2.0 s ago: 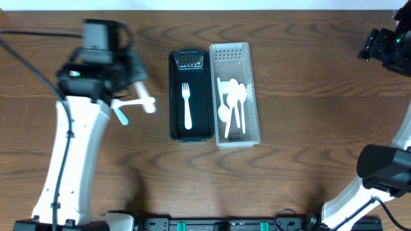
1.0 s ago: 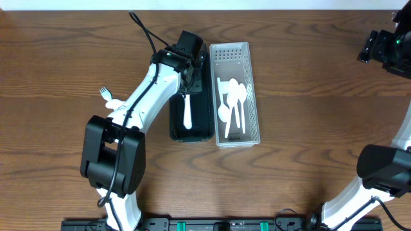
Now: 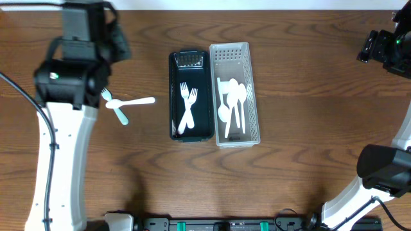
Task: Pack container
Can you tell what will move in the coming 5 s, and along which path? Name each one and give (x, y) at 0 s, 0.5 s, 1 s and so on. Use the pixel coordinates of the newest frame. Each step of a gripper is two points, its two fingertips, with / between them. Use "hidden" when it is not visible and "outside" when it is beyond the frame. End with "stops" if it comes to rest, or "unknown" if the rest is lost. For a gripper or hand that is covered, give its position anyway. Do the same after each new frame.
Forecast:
mint green plastic fork: (114, 106) (114, 106) (114, 106) (114, 106) (114, 106) (114, 106) (114, 106) (114, 106) (112, 103) (108, 99) (105, 96)
robot's left gripper: (95, 38)/(115, 32) (89, 75)/(104, 67) (97, 95)/(112, 85) (99, 93)/(113, 84) (100, 96)/(114, 87) (101, 99)/(115, 90) (96, 83)/(112, 74) (95, 94)/(109, 85) (100, 99)/(111, 91) (104, 98)/(108, 94) (90, 81)/(96, 78)

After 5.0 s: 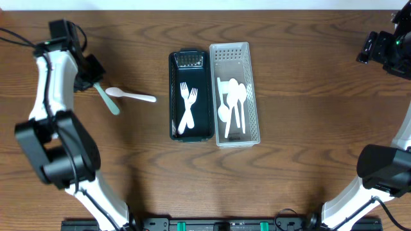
mint green plastic fork: (105, 96) (136, 90) (167, 84) (180, 101) (181, 104) stops
robot's left gripper: (90, 81)/(96, 78) (84, 74)/(90, 71) (165, 54)/(172, 54) (184, 85)/(190, 86) (178, 73)/(191, 76) (84, 59)/(100, 45) (110, 88)/(116, 72) (119, 99)/(126, 83) (121, 104)/(128, 87) (122, 99)/(126, 89) (123, 97)/(126, 91)

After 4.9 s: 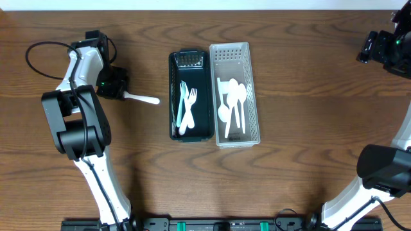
white plastic spoon: (136, 97) (135, 90) (184, 86) (200, 108) (196, 108) (199, 112) stops
robot's left gripper: (123, 98)/(126, 91) (121, 84)/(125, 78) (177, 65)/(186, 63) (201, 90)/(208, 91) (193, 89)/(205, 90) (179, 69)/(203, 73) (108, 13)/(146, 11) (99, 39)/(138, 37) (92, 113)/(132, 110) (101, 146)/(138, 144) (105, 161)/(140, 160)
robot's right gripper: (359, 57)/(388, 69) (359, 57)/(388, 69) (359, 57)/(388, 68) (358, 58)/(388, 69) (358, 58)/(388, 70) (364, 22)/(396, 33) outside (338, 7)/(377, 10) (316, 94)/(355, 91) (301, 145)/(335, 141) (296, 168)/(328, 165)

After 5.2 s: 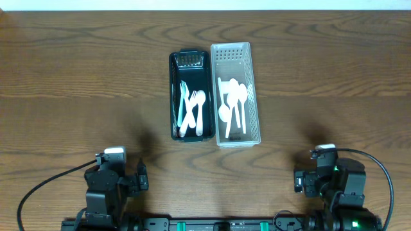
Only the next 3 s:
robot's left gripper: (105, 162)/(140, 160) (105, 162)/(140, 160) (106, 162)/(141, 160) (106, 162)/(141, 160) (106, 162)/(141, 161) (100, 139)/(137, 136) (109, 132)/(144, 131)
robot's right gripper: (296, 168)/(328, 164) (296, 148)/(332, 139) (298, 130)/(335, 127) stops

